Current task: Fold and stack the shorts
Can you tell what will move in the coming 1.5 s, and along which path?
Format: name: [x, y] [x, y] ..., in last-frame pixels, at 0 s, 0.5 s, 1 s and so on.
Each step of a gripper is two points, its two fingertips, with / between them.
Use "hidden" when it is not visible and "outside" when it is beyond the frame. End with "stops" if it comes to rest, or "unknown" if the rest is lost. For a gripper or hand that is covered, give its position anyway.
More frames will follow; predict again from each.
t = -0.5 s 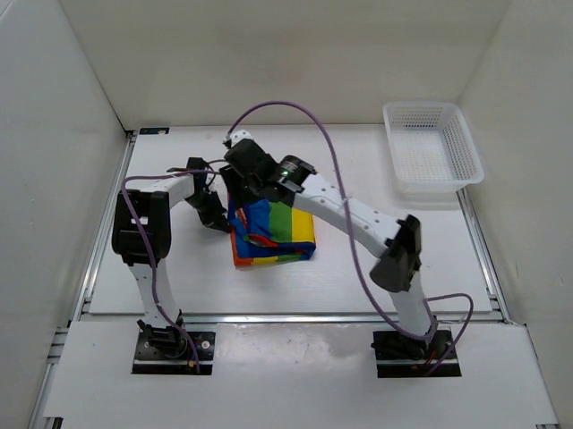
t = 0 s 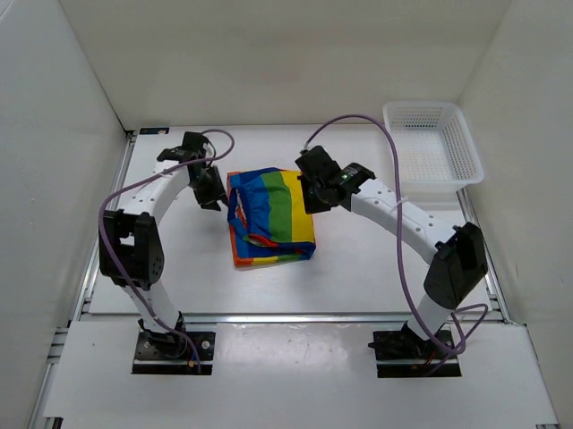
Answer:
robot's left gripper: [221, 210]/[231, 205] [248, 219]/[249, 219] [229, 208]/[251, 202] [184, 184]/[214, 173]
robot's right gripper: [309, 208]/[309, 208] [296, 225]/[296, 225] [290, 202]/[313, 200] [372, 196]/[408, 203]

